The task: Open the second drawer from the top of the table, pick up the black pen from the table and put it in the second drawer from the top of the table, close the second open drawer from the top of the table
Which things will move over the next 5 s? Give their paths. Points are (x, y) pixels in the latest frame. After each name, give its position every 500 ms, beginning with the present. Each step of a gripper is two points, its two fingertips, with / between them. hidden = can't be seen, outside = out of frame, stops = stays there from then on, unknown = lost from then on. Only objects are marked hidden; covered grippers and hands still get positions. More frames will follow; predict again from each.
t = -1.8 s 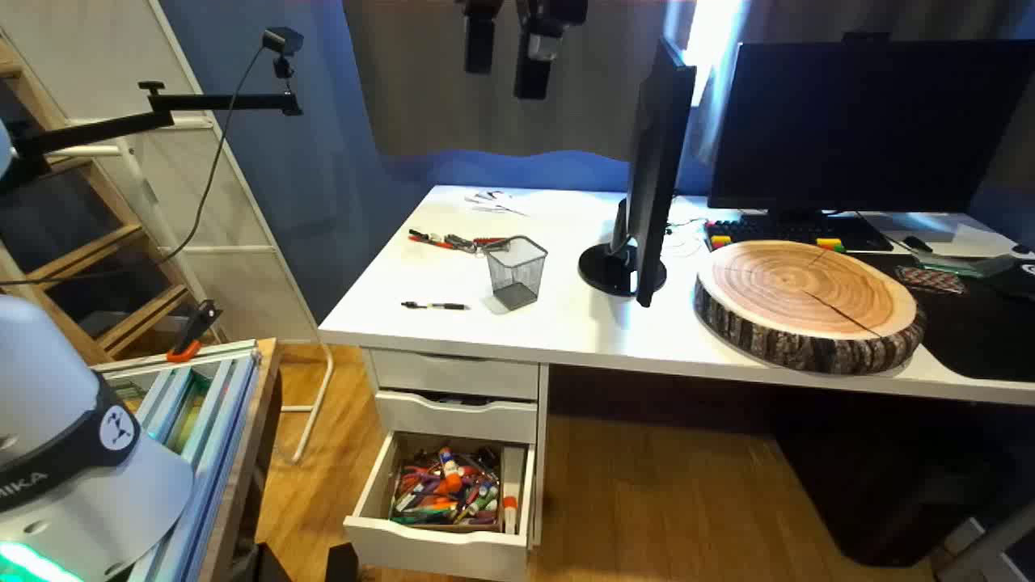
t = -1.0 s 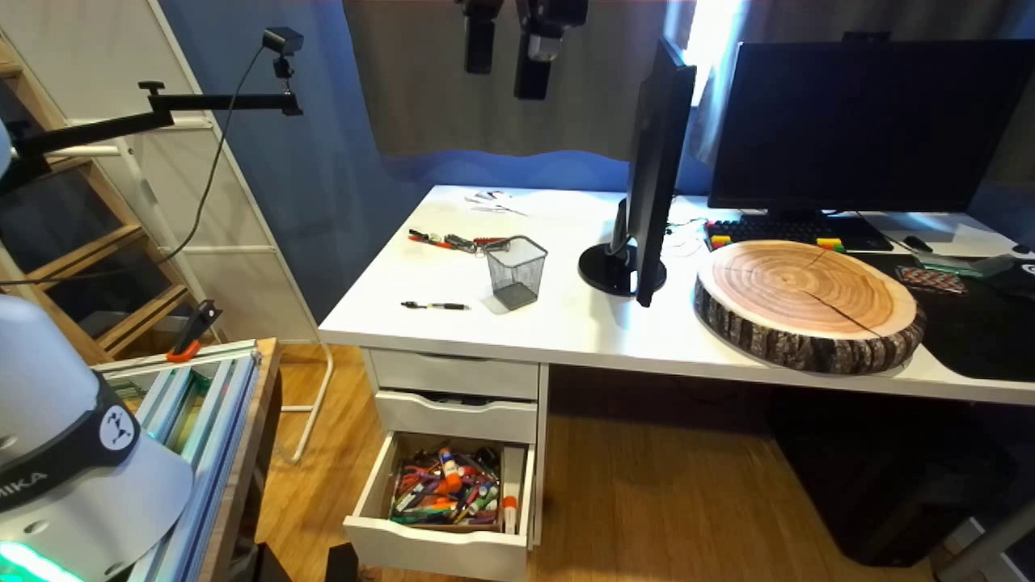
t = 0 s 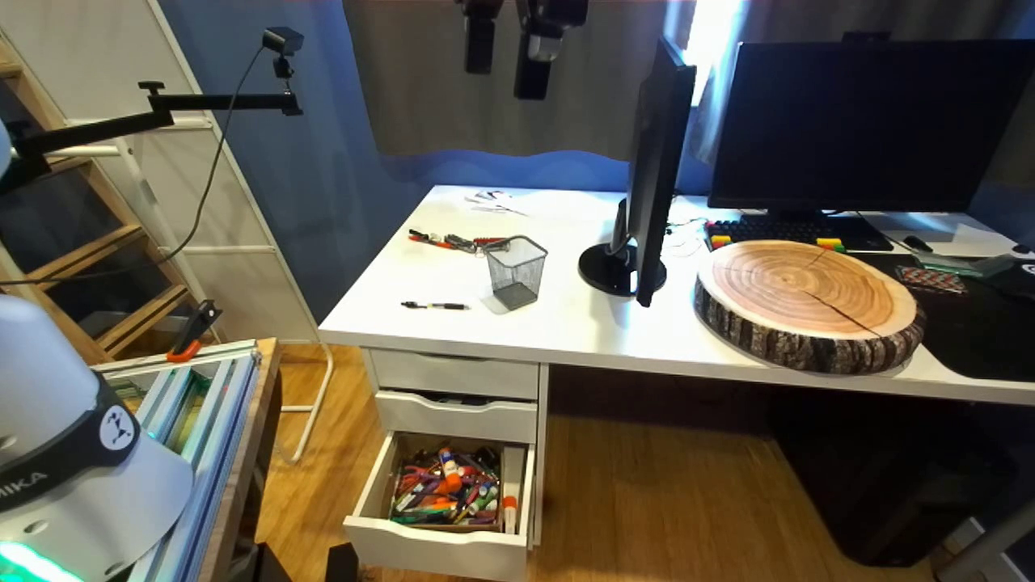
gripper: (531, 97)/(484, 76) (528, 155)/(481, 120) (529, 159)/(482, 123) (469, 227)/(433, 181) (427, 301)/(403, 257) (426, 323)/(404, 278) (420, 356)/(403, 308) (430, 392)/(420, 342) (433, 405)/(427, 357) (435, 409)/(429, 360) (447, 427)/(444, 379)

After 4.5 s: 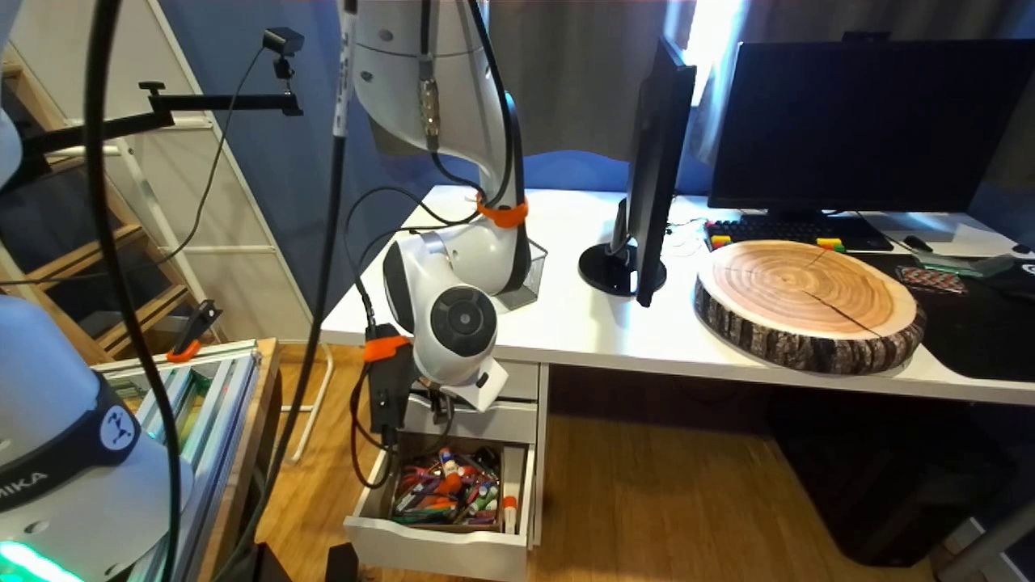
gripper: (435, 407)/(429, 359) (446, 427)/(442, 379) (460, 437)/(459, 390) (463, 442)/(464, 397) (461, 444)/(463, 400) (459, 447)/(462, 403) (458, 452)/(462, 408) (459, 452)/(464, 408) (461, 452)/(467, 408) (459, 465)/(466, 419) (456, 515)/(465, 464)

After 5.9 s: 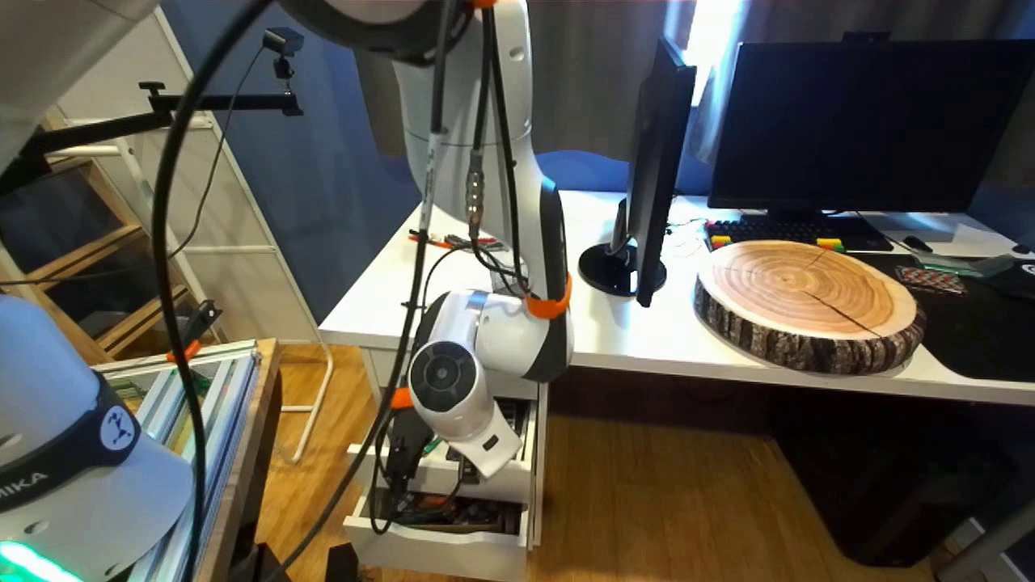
black pen: (435, 306) (435, 306) hidden (435, 306) (435, 306) (435, 306) (434, 309) (437, 317) (439, 332) (435, 354) (420, 372)
gripper: (473, 468)/(477, 417) (474, 396)/(466, 349) (457, 347)/(442, 304) (449, 320)/(434, 281) (451, 310)/(434, 276) (459, 325)/(444, 293) (464, 321)/(457, 306) (462, 313)/(460, 307) (488, 332)/(486, 326) (475, 355)/(474, 348) (458, 373)/(457, 365)

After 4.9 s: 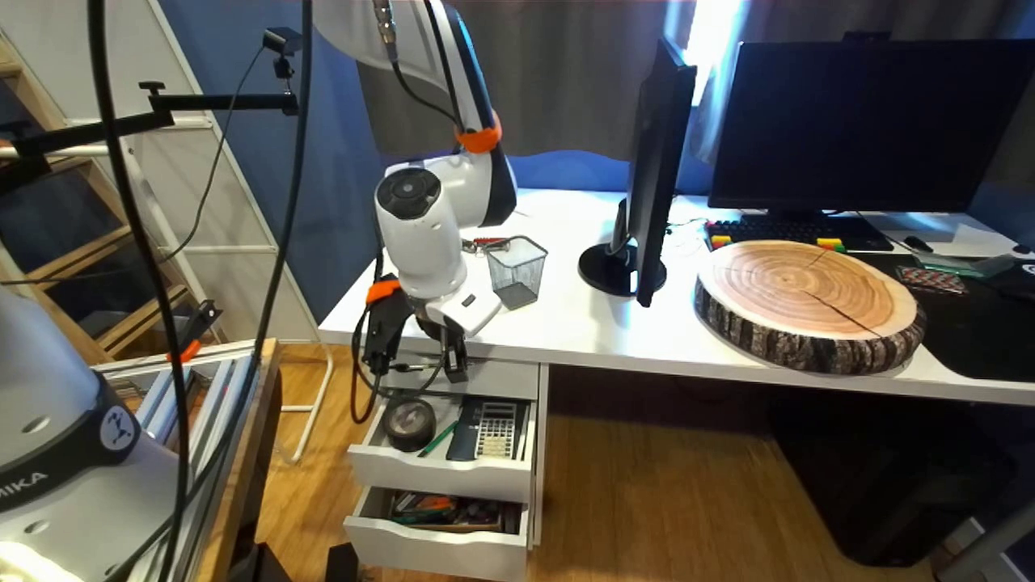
black pen: (422, 367) (421, 394) (441, 440) (438, 446) (438, 446) hidden hidden hidden hidden hidden hidden
white drawer: (446, 448) (446, 448) (446, 448) (446, 448) (446, 448) (446, 448) (446, 448) (446, 448) (448, 445) (451, 433) (454, 422)
gripper: (461, 372)/(461, 364) (453, 378)/(452, 363) (458, 395)/(457, 355) (461, 427)/(460, 380) (459, 447)/(458, 425) (457, 457)/(457, 457) (474, 469)/(474, 469) (485, 477)/(485, 476) (487, 472)/(487, 472) (488, 444)/(488, 443) (487, 424)/(487, 423)

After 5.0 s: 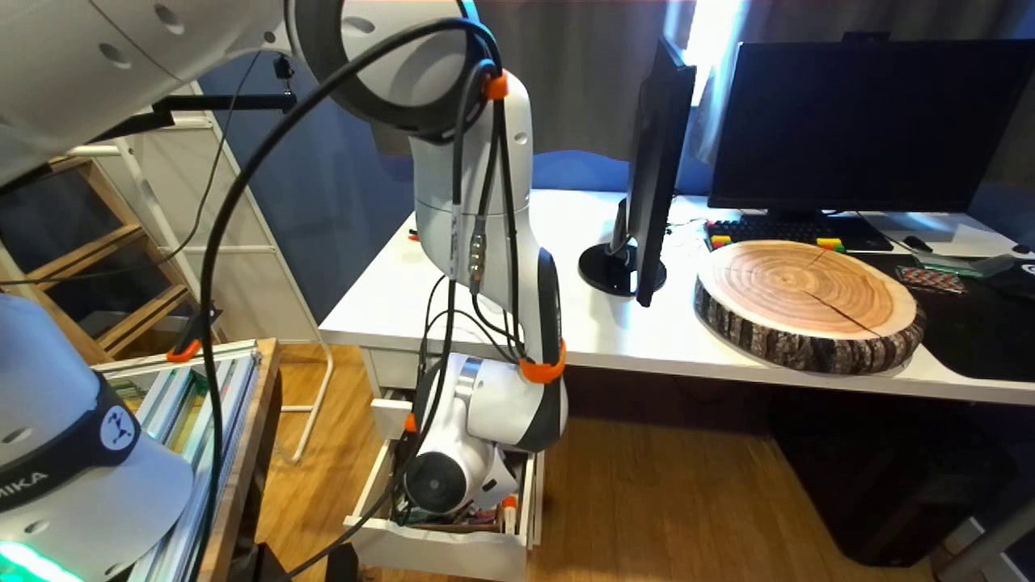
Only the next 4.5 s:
gripper: (487, 424)/(487, 423) (489, 415)/(489, 415) (489, 410)/(489, 410) (486, 410)/(487, 408) (480, 430)/(483, 408) (469, 446)/(473, 396) (459, 446)/(461, 391) (439, 430)/(440, 373) (415, 406)/(421, 350) unknown

